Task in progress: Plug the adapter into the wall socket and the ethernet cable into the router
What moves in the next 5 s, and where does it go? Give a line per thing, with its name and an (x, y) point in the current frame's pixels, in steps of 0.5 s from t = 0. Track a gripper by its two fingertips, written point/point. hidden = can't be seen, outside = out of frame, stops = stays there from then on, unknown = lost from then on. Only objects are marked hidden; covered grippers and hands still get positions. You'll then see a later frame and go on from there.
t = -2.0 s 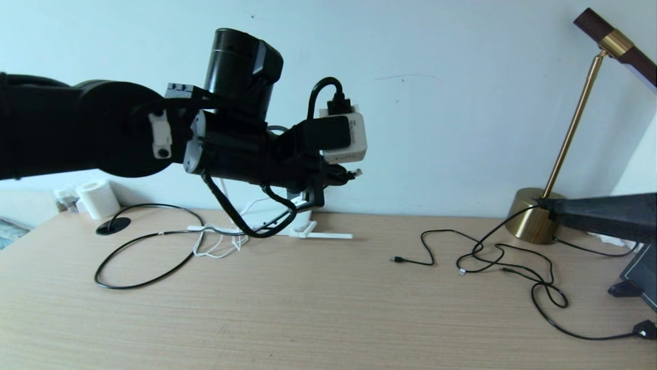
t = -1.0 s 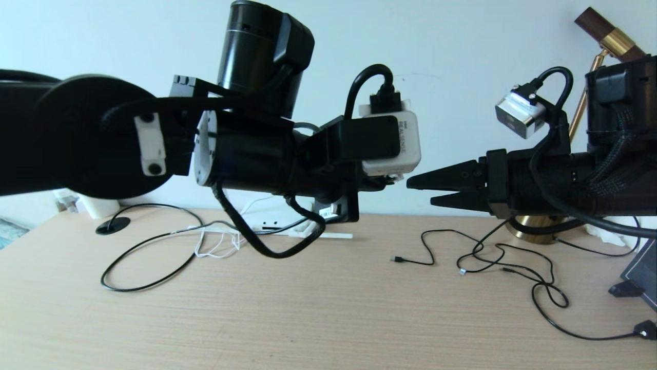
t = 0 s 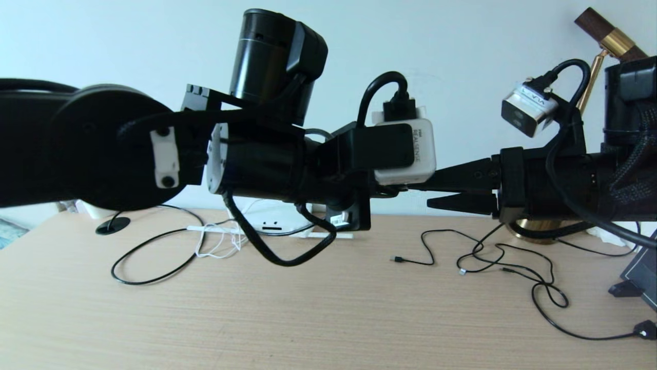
robot's left gripper: (401, 182)/(401, 184) (404, 186)/(404, 188) (404, 186)/(405, 189) (405, 191)/(406, 194) (404, 193)/(405, 196) (407, 198)/(407, 200) (408, 201)/(408, 204) stops
robot's right gripper: (413, 182)/(432, 201) (412, 183)/(430, 201) (416, 198)/(418, 200) (414, 203)/(414, 203) (412, 208)/(418, 212) (408, 196)/(420, 208) (406, 190)/(421, 204) (413, 200)/(414, 201) (412, 201)/(414, 203) (406, 199)/(418, 209) (404, 202)/(416, 211)

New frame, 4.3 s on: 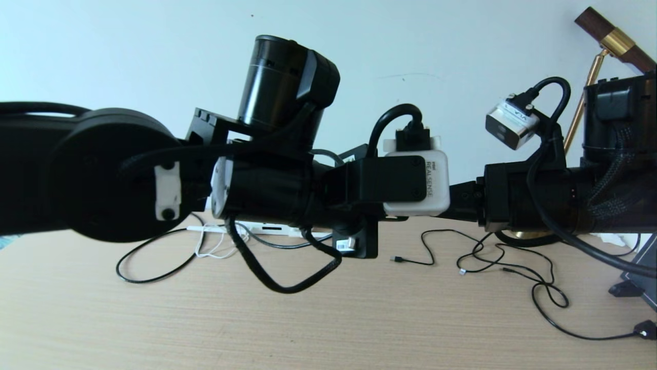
black ethernet cable: (218, 232) (218, 232) (218, 232) (219, 232) (223, 230) (239, 221) (257, 211) (262, 208) (262, 208) (264, 203) (266, 198)
robot's left gripper: (410, 203)/(410, 205) (409, 203)/(409, 206) (409, 203)/(410, 206) (408, 200)/(409, 214) (406, 169)/(410, 226) (390, 125)/(404, 209) (395, 110)/(415, 204) (414, 118)/(433, 211) (410, 126)/(429, 220) (410, 109)/(433, 213) (406, 110)/(430, 217)
robot's right gripper: (407, 200)/(417, 208) (403, 200)/(418, 212) (410, 207)/(411, 209) (409, 208)/(410, 209) (414, 202)/(416, 204) (458, 175)/(457, 182) (454, 168)/(452, 176) (445, 169)/(444, 177) (446, 169)/(444, 178) (444, 174)/(443, 183) (447, 163)/(446, 172)

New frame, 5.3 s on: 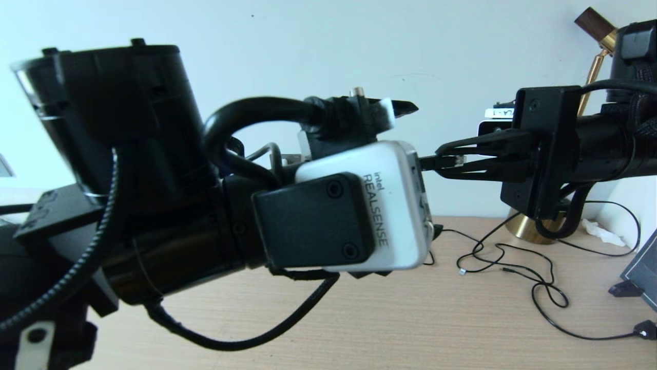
robot's left gripper: (411, 106)/(436, 217) (412, 101)/(438, 219) (413, 103)/(438, 222) (417, 109)/(441, 221) (436, 164)/(440, 186) (453, 176)/(454, 179) (440, 161)/(448, 203) (419, 129)/(437, 220) (418, 113)/(441, 221) (424, 140)/(436, 201) (431, 172)/(431, 176)
robot's right gripper: (442, 157)/(441, 166) (440, 164)/(440, 173) (445, 163)/(444, 173) (444, 164)/(443, 174) (444, 164)/(443, 174) (444, 166)/(443, 176) (444, 166)/(443, 176) (446, 168)/(446, 178) (442, 175)/(441, 185) stops

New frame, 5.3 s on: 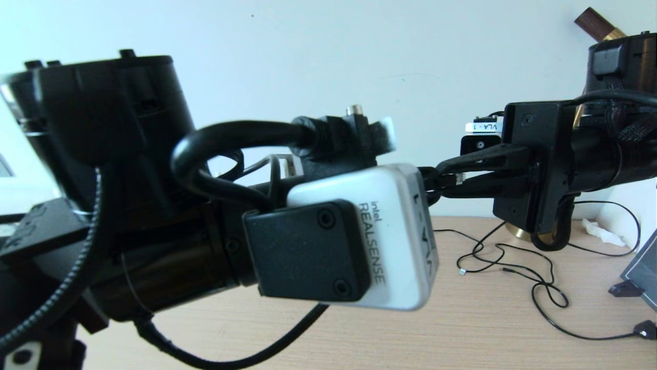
black ethernet cable: (267, 202) (267, 202) (267, 202) (267, 202) (267, 202) (264, 205) (242, 221) (204, 245) (187, 257) (187, 257) (182, 250)
robot's left gripper: (429, 167)/(432, 181) (422, 134)/(438, 211) (421, 119)/(442, 220) (424, 140)/(438, 205) (430, 172)/(432, 180) (429, 172)/(431, 181) (365, 177)/(368, 183) (269, 202)/(273, 204) (244, 218)/(248, 219) (231, 243)/(235, 244) (238, 244)/(242, 244)
robot's right gripper: (441, 176)/(441, 186) (442, 177)/(442, 187) (443, 178)/(443, 188) (444, 178)/(443, 188) (443, 177)/(443, 188) (443, 159)/(440, 207) (470, 121)/(457, 189) (535, 168)/(574, 186) outside outside outside

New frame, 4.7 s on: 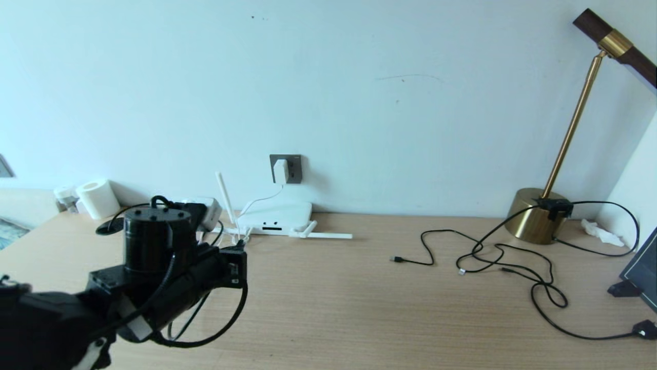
black ethernet cable: (187, 257) (177, 243) (170, 230) (173, 224) (187, 226) stops
robot's left gripper: (234, 245)/(238, 246) (243, 241)/(247, 241) (247, 250)/(251, 250) (248, 246)/(252, 246) (260, 249)/(264, 249) (269, 249)/(272, 249) (270, 249)/(273, 249) (270, 249)/(273, 249) (271, 242)/(274, 242) stops

